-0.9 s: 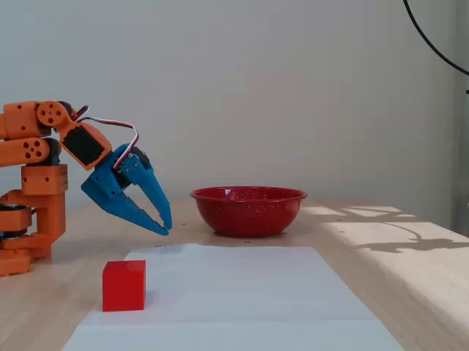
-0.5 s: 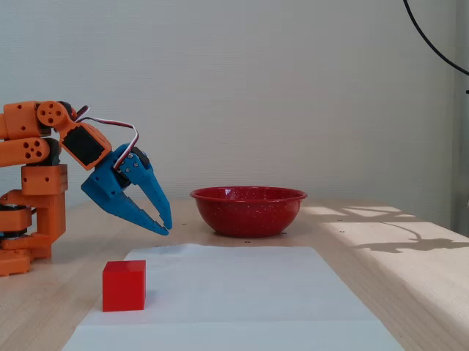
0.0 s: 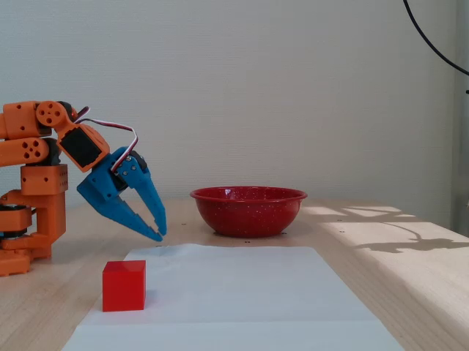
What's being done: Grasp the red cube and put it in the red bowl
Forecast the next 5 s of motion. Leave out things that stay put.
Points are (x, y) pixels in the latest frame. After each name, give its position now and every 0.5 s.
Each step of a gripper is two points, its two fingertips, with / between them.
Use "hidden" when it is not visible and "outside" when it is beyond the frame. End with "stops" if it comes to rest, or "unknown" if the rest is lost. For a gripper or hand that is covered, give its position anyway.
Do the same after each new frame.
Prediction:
red cube: (124, 285) (124, 285) (124, 285) (124, 285) (124, 285) (124, 285) (124, 285) (124, 285) (124, 285) (134, 284) (121, 246)
blue gripper: (161, 241)/(164, 234) (142, 208)/(146, 202) (125, 177)/(130, 173) (121, 173)/(134, 171) (104, 202)/(149, 203) (96, 232)/(177, 219) (87, 263)/(205, 235) (93, 284)/(211, 251) (97, 306)/(211, 276) (112, 307)/(158, 303) (97, 263)/(144, 265)

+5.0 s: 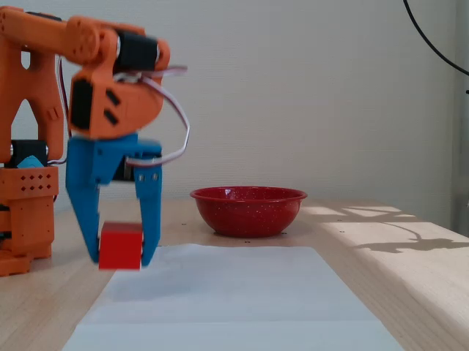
red cube: (121, 246) (184, 159) (224, 123) (223, 123) (237, 159) hidden hidden hidden hidden hidden hidden
blue gripper: (97, 263)/(144, 265) (163, 177)/(207, 176) (209, 140)/(243, 132) (211, 138)/(238, 128) (229, 174)/(252, 162) (230, 180)/(244, 172) (219, 138)/(226, 133) (203, 133)/(207, 127) (195, 170)/(197, 164) (206, 187)/(207, 180) (175, 225)/(177, 219)

